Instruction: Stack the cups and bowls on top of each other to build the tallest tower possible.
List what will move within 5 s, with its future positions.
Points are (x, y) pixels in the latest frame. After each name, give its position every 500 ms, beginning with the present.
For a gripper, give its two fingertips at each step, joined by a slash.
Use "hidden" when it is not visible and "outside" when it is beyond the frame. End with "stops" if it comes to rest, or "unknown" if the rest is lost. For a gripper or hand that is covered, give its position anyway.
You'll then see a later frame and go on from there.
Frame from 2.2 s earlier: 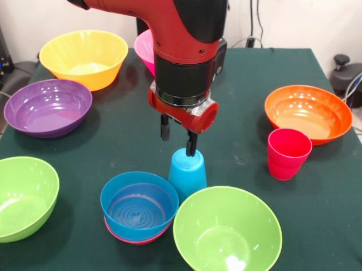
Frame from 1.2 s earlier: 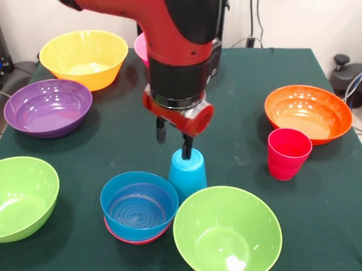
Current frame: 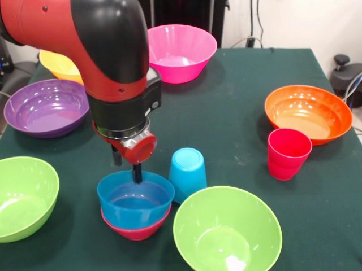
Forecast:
translucent blue bowl: (136, 200) (134, 181) (129, 176) (133, 178) (138, 185) (138, 189) (139, 197) (141, 207) (142, 205) (143, 202) (143, 191)
small red bowl: (136, 214) (134, 200) (132, 193) (136, 193) (141, 203) (142, 208) (141, 214) (140, 218) stops
gripper: (134, 180)/(120, 167) (135, 183)/(121, 170) (127, 187)/(114, 174) (124, 188)/(114, 178) (120, 185)/(117, 182) (119, 185)/(116, 182) (119, 184)/(118, 184) (120, 183)/(120, 183) (122, 180)/(122, 180) (121, 178)/(121, 178) (117, 167)/(117, 167)

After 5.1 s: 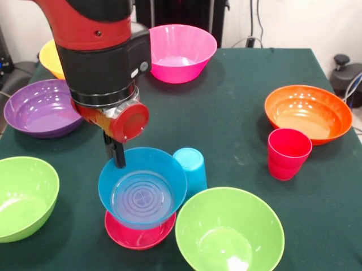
translucent blue bowl: (143, 189) (148, 183) (153, 174) (164, 159) (180, 144) (190, 151) (202, 153) (208, 151) (209, 149) (199, 147) (188, 148)
gripper: (116, 164)/(116, 164) (119, 158)/(119, 158) (122, 149)/(122, 149) (131, 132)/(131, 132) (148, 120)/(148, 120) (156, 130)/(156, 130) (171, 134)/(171, 134) (180, 130)/(180, 130) (179, 130)/(179, 130) (169, 128)/(169, 128) (160, 130)/(160, 130)

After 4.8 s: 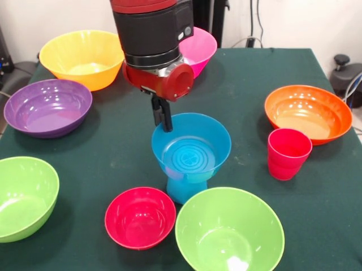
translucent blue bowl: (191, 148) (184, 148) (194, 150) (197, 149) (195, 150) (183, 148) (177, 146) (177, 148) (177, 151) (178, 155) (179, 156)
gripper: (164, 129)/(164, 129) (158, 130)/(158, 130) (166, 131)/(166, 131) (171, 131)/(171, 131) (168, 132)/(168, 132) (158, 130)/(158, 130) (151, 130)/(151, 130) (151, 132)/(151, 132) (154, 137)/(154, 137) (155, 140)/(155, 140) (156, 140)/(156, 140)

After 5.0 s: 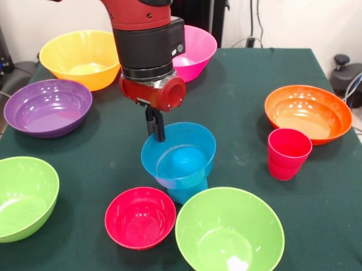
translucent blue bowl: (179, 156) (192, 155) (210, 151) (216, 149) (212, 149) (203, 148) (194, 147) (183, 145) (178, 144) (179, 143) (182, 143)
gripper: (156, 140)/(156, 140) (165, 139)/(165, 139) (184, 135)/(184, 135) (189, 134)/(189, 134) (186, 134)/(186, 134) (182, 133)/(182, 133) (170, 131)/(170, 131) (157, 129)/(157, 129) (155, 128)/(155, 128) (159, 128)/(159, 128) (160, 128)/(160, 128)

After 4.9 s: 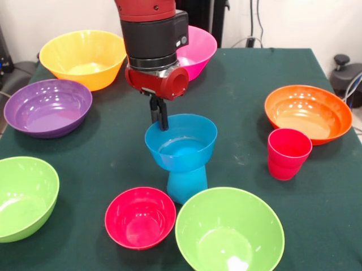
translucent blue bowl: (182, 143) (182, 143) (183, 144) (184, 145) (186, 145) (187, 145) (187, 145) (187, 145) (194, 147) (192, 149) (183, 150)
gripper: (160, 128)/(160, 128) (156, 132)/(156, 132) (158, 131)/(158, 131) (162, 129)/(162, 129) (164, 128)/(164, 128) (164, 128)/(164, 128) (164, 128)/(164, 128) (164, 128)/(164, 128) (169, 132)/(169, 132) (166, 135)/(166, 135) (158, 135)/(158, 135)

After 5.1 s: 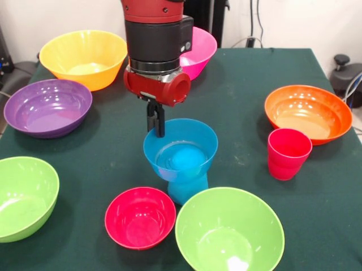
translucent blue bowl: (181, 150) (177, 151) (177, 151) (182, 144) (196, 138) (201, 137) (195, 136) (182, 137) (176, 142) (173, 146) (172, 147)
gripper: (156, 135)/(156, 135) (154, 135)/(154, 135) (155, 133)/(155, 133) (159, 128)/(159, 128) (174, 121)/(174, 121) (177, 122)/(177, 122) (168, 123)/(168, 123) (154, 126)/(154, 126) (148, 133)/(148, 133) stops

